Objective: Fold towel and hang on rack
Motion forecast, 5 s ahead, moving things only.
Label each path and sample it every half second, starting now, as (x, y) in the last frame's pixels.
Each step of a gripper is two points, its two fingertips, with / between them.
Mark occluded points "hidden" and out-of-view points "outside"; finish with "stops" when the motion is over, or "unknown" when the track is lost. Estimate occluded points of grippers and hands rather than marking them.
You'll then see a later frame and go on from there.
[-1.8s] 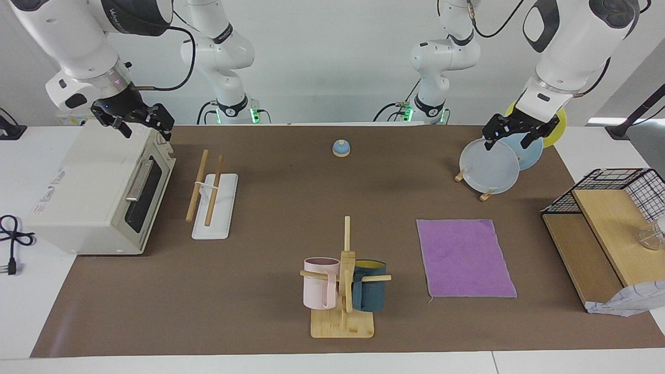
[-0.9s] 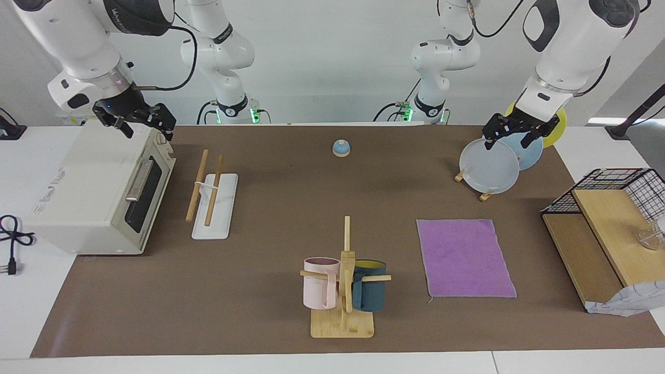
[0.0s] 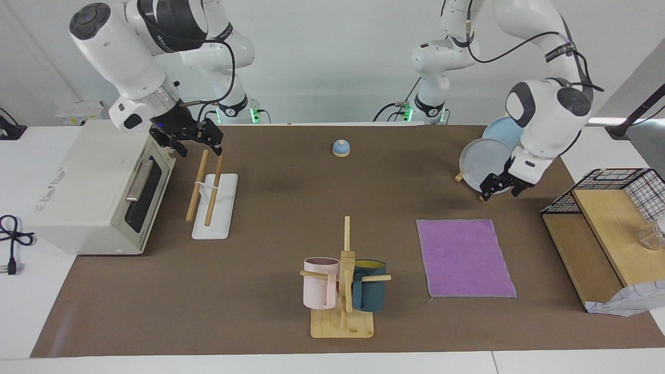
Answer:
purple and gray towel: (464, 258) (464, 258) (464, 258) (464, 258) (464, 258) (466, 257) (459, 255) (447, 254) (439, 252) stops
robot's left gripper: (486, 200)/(513, 196) (481, 224)/(501, 218) (481, 227)/(497, 222) (483, 228)/(494, 224) (488, 227)/(490, 226) (491, 227)/(491, 227) (473, 220)/(474, 220) (424, 214)/(425, 214) (425, 211)/(449, 214) (446, 224)/(471, 228) (439, 231)/(458, 234)
robot's right gripper: (187, 155)/(219, 153) (227, 169)/(255, 169) (240, 172)/(266, 174) (266, 173)/(289, 176) (269, 173)/(291, 177) (269, 173)/(291, 177) (269, 173)/(291, 177) (269, 174)/(291, 177) (270, 174)/(292, 178) (288, 173)/(309, 179) (302, 170)/(319, 180)

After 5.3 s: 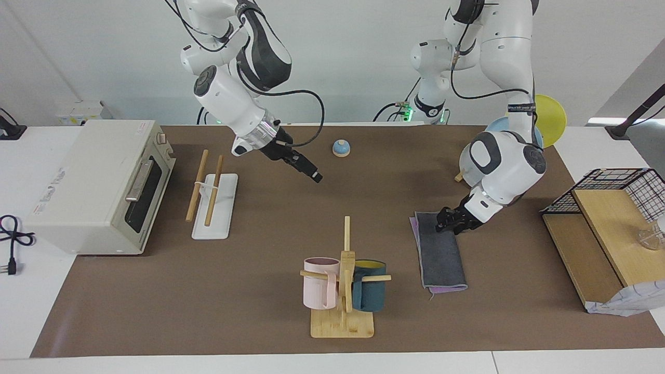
purple and gray towel: (439, 252) (439, 252) (440, 248) (446, 217) (419, 206) (402, 192) (390, 187) stops
robot's left gripper: (438, 231)/(455, 233) (441, 232)/(446, 232) (447, 230)/(447, 230) (446, 210)/(446, 210) (420, 188)/(420, 187) (406, 180)/(406, 180) (396, 175)/(396, 175) (396, 176)/(396, 176) (396, 176)/(396, 176) (396, 176)/(396, 176) (394, 178)/(391, 172)
robot's right gripper: (303, 170)/(320, 180) (306, 169)/(321, 179) (310, 167)/(323, 181) (322, 162)/(329, 179) (348, 156)/(350, 175) (364, 153)/(368, 170) (373, 159)/(376, 177) (378, 165)/(381, 184) (383, 173)/(387, 189) (387, 182)/(388, 183) (388, 179)/(388, 180)

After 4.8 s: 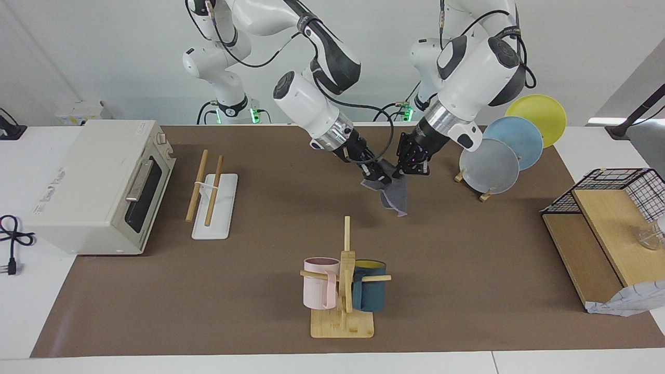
purple and gray towel: (388, 188) (385, 191) (315, 184) (253, 186) (210, 187) (204, 185) (203, 185) (201, 185) (207, 186) stops
robot's left gripper: (396, 177)/(395, 176) (399, 184)/(396, 165) (438, 191)/(445, 173) (464, 188)/(484, 177) (491, 161)/(522, 159) (487, 143)/(519, 142) (503, 142)/(538, 140) stops
robot's right gripper: (388, 181)/(388, 181) (370, 174)/(370, 175) (314, 169)/(315, 169) (255, 176)/(256, 176) (196, 175)/(196, 175) (174, 172)/(175, 172) (177, 172)/(178, 172) (166, 173)/(187, 172) (149, 164)/(183, 164) (128, 130)/(168, 130) (127, 130)/(167, 131)

